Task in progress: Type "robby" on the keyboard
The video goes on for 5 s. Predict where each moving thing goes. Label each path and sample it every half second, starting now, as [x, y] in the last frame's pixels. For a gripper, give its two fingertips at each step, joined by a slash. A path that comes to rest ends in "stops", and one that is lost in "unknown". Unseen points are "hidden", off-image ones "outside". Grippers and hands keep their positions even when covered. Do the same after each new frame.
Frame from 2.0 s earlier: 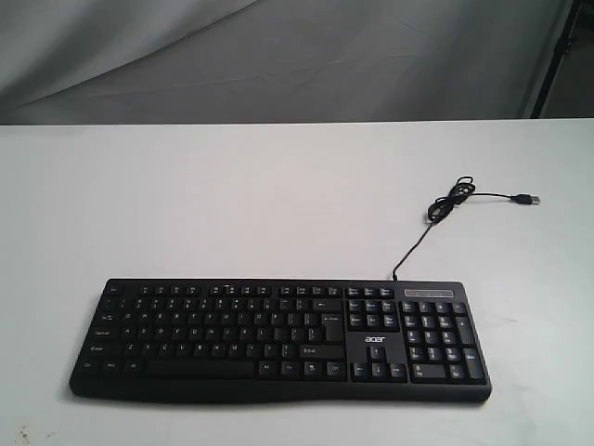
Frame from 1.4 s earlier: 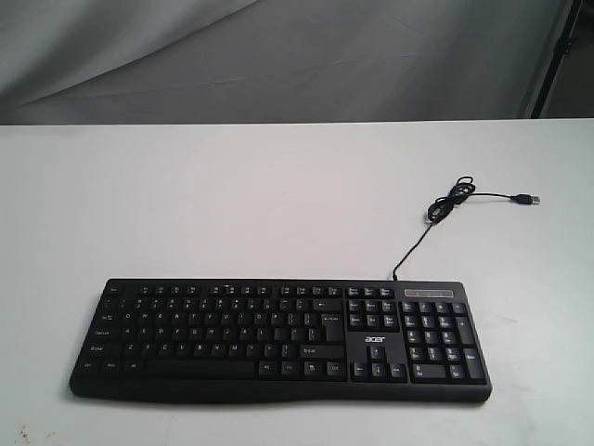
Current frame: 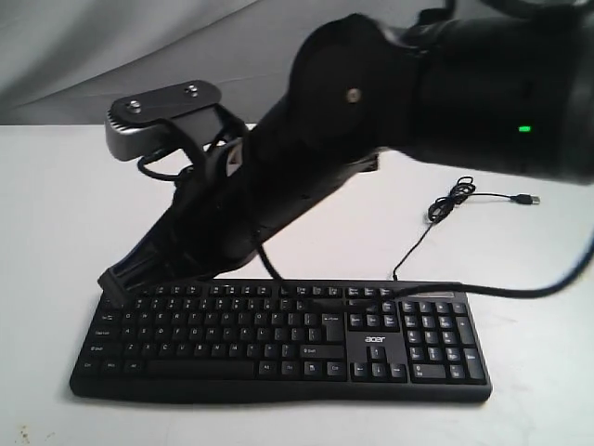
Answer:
robot's right gripper: [166, 268]/[166, 268] [150, 288]/[150, 288] [169, 304]/[169, 304] [170, 309]/[170, 309] [170, 310]/[170, 310] [239, 293]/[239, 293] [255, 305]/[255, 305] [255, 307]/[255, 307] [256, 310]/[256, 310] [197, 304]/[197, 304] [190, 335]/[190, 335]

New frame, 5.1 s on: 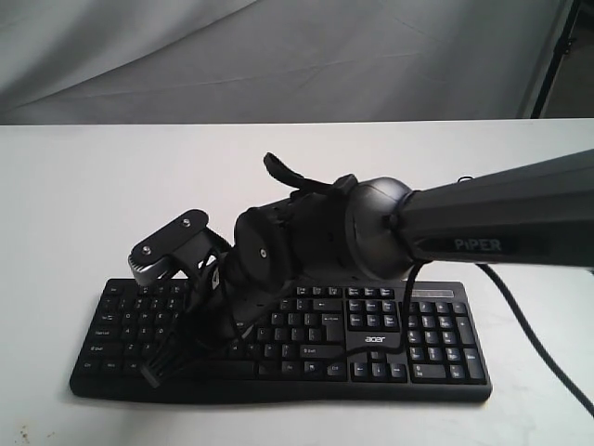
robot's right gripper: [191, 338]/[191, 338] [194, 345]/[194, 345] [191, 334]/[191, 334] [195, 341]/[195, 341] [196, 344]/[196, 344] [199, 298]/[199, 298] [202, 306]/[202, 306] [205, 311]/[205, 311] [205, 272]/[205, 272] [418, 280]/[418, 280] outside

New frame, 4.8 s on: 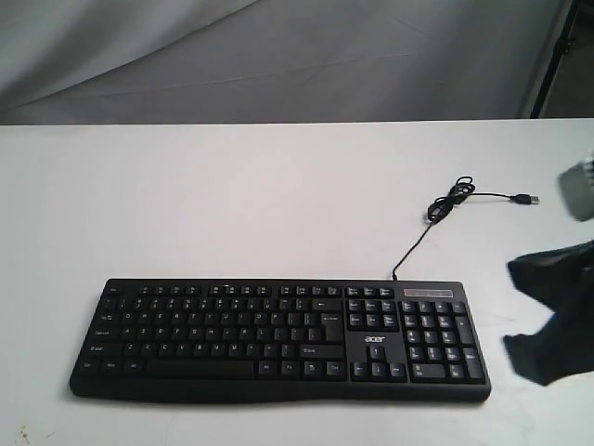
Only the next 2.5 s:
robot's right gripper: [513, 270]/[513, 270] outside outside outside stops

